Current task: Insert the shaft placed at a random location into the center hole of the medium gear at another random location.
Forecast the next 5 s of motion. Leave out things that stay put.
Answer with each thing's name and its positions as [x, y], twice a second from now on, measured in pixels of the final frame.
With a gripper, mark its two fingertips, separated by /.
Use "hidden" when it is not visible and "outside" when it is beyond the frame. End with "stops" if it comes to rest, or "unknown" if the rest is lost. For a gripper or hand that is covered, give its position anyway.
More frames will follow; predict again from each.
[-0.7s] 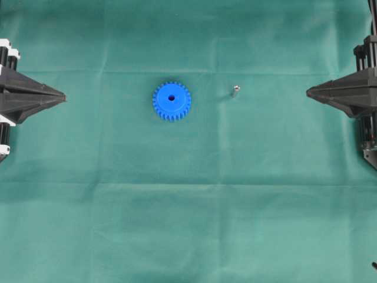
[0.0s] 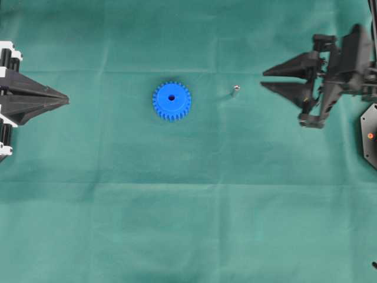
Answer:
small metal shaft: [236, 91] [236, 91] [235, 91] [235, 90] [234, 84] [233, 79] [230, 77] [203, 82] [175, 87] [170, 88] [168, 90]
robot's left gripper: [50, 88]/[50, 93] [57, 91]/[57, 95] [63, 92]/[62, 97] [63, 92]/[62, 97] [63, 92]/[62, 97] [64, 93]/[63, 97] [64, 93]/[64, 97] [69, 93]/[69, 97] stops
robot's right gripper: [258, 85]/[261, 68] [234, 98]/[241, 67] [227, 99]/[235, 70] [230, 88]/[232, 83] [229, 85]/[230, 81] [227, 75]/[228, 70] [226, 74]/[228, 69] [197, 77]/[198, 72] [166, 84]/[167, 79] [162, 85]/[163, 79] [160, 88]/[161, 83]

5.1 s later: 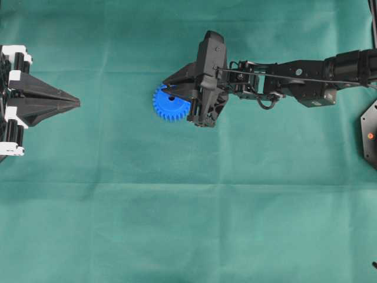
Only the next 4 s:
small metal shaft: [168, 91] [166, 87] [168, 90] [170, 94] [171, 96] stops
robot's right gripper: [160, 89]/[161, 83] [159, 87]/[159, 81] [161, 85]/[162, 80] [161, 92]/[162, 87] [162, 94]/[163, 89] [163, 97]/[164, 92] [160, 110]/[166, 79] [163, 99]/[169, 65] [193, 98]/[198, 63]

